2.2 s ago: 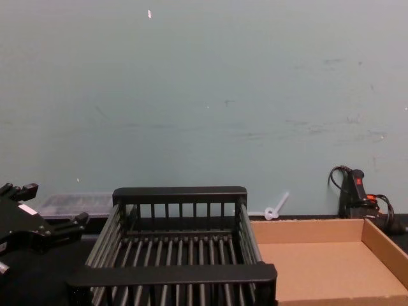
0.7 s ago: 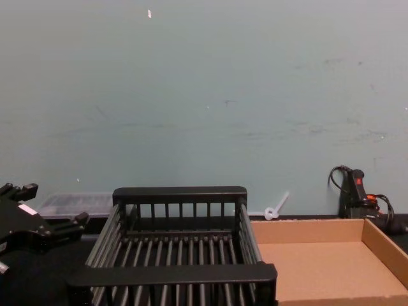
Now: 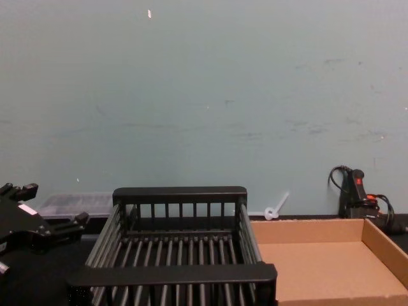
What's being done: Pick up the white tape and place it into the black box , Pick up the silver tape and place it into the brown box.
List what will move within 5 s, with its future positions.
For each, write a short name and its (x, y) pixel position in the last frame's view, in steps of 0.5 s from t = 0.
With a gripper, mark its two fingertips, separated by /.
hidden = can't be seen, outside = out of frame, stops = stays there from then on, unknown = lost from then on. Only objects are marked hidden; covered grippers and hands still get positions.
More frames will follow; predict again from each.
white tape roll: hidden hidden hidden hidden hidden (396, 293) (356, 246) (308, 218) (258, 206) (232, 206) (211, 209)
right gripper: outside outside outside outside outside outside (360, 217)/(365, 212) (320, 200)/(325, 194) (272, 187)/(277, 182) (245, 188)/(250, 182) (224, 190)/(229, 184)

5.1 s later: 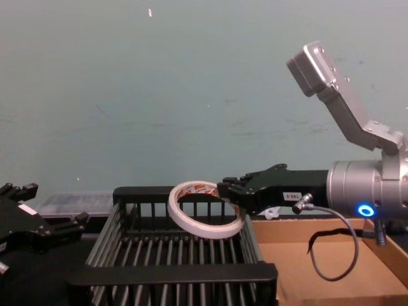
white tape roll: (207, 210) (207, 243) (208, 277) stops
right gripper: (219, 191)/(224, 185) (214, 194)/(229, 181) (208, 198)/(235, 177) (211, 198)/(245, 172) (246, 188)/(282, 162) (295, 211)/(331, 182) (321, 272)/(357, 238) (330, 302)/(364, 293) outside outside outside

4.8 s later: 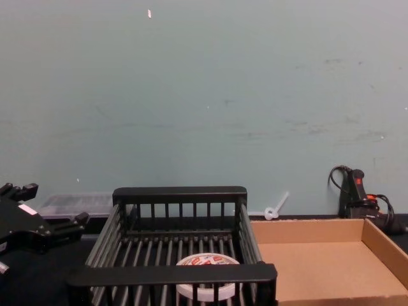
silver tape roll: hidden hidden hidden hidden hidden hidden hidden (337, 305) (341, 277) (345, 254) (345, 253)
right gripper: outside outside outside outside outside outside outside (337, 303)/(347, 294) (342, 269)/(352, 261) (346, 243)/(355, 237) (346, 243)/(356, 237)

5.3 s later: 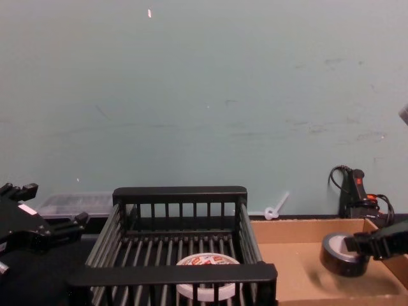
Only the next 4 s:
silver tape roll: (345, 254) (343, 271) (344, 275) stops
right gripper: (346, 245)/(356, 239) (342, 246)/(358, 238) (335, 250)/(365, 235) (335, 245)/(373, 227) (353, 223)/(396, 204) (373, 225)/(407, 207) stops

